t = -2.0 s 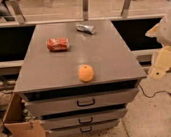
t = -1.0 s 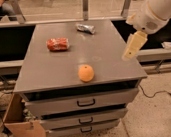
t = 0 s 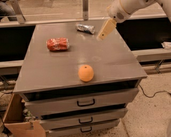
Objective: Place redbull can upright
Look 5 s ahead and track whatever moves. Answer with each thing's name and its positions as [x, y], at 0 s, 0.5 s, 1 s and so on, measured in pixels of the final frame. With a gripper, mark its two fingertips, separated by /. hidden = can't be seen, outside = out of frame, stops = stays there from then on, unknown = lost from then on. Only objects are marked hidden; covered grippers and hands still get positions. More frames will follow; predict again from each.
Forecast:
silver and blue Red Bull can: [85, 28] [85, 28] [85, 28] [85, 28] [85, 28] [85, 28] [85, 28] [85, 28] [85, 28] [84, 29] [81, 31]
robot gripper with yellow fingers: [99, 39]/[107, 10] [92, 37]/[101, 11] [84, 34]/[95, 13] [79, 31]/[91, 14] [78, 30]/[89, 14] [78, 29]/[88, 15] [78, 30]/[88, 16] [77, 32]/[85, 17] [75, 35]/[83, 20] [75, 36]/[81, 24] [76, 35]/[80, 28]

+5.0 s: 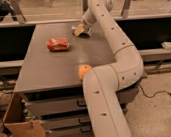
silver and blue Red Bull can: [81, 31] [85, 26] [89, 22] [106, 3] [110, 1] [111, 3] [119, 3] [128, 6] [136, 16] [136, 14] [136, 18]
robot gripper with yellow fingers: [76, 35]/[80, 28] [80, 30]/[83, 23] [83, 25]/[87, 19] [100, 4]/[102, 2] [103, 1]/[106, 0] [105, 1]/[108, 0] [113, 2]/[117, 0] [123, 3]/[128, 3] [131, 14]/[137, 12] [130, 12]/[136, 10] [131, 15]/[137, 14]

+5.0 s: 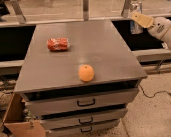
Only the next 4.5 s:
silver and blue Red Bull can: [136, 18] [136, 25] [136, 33] [136, 37] [135, 41] [134, 44] [133, 49] [133, 51] [133, 53] [133, 53]
robot gripper with yellow fingers: [131, 15]/[137, 14] [132, 23]/[138, 21] [133, 30]/[139, 29] [133, 36]/[139, 34] [132, 41]/[138, 39] [132, 44]/[138, 42] [131, 49]/[138, 46] [134, 53]/[138, 48] [142, 62]/[137, 50] [155, 63]/[139, 44]

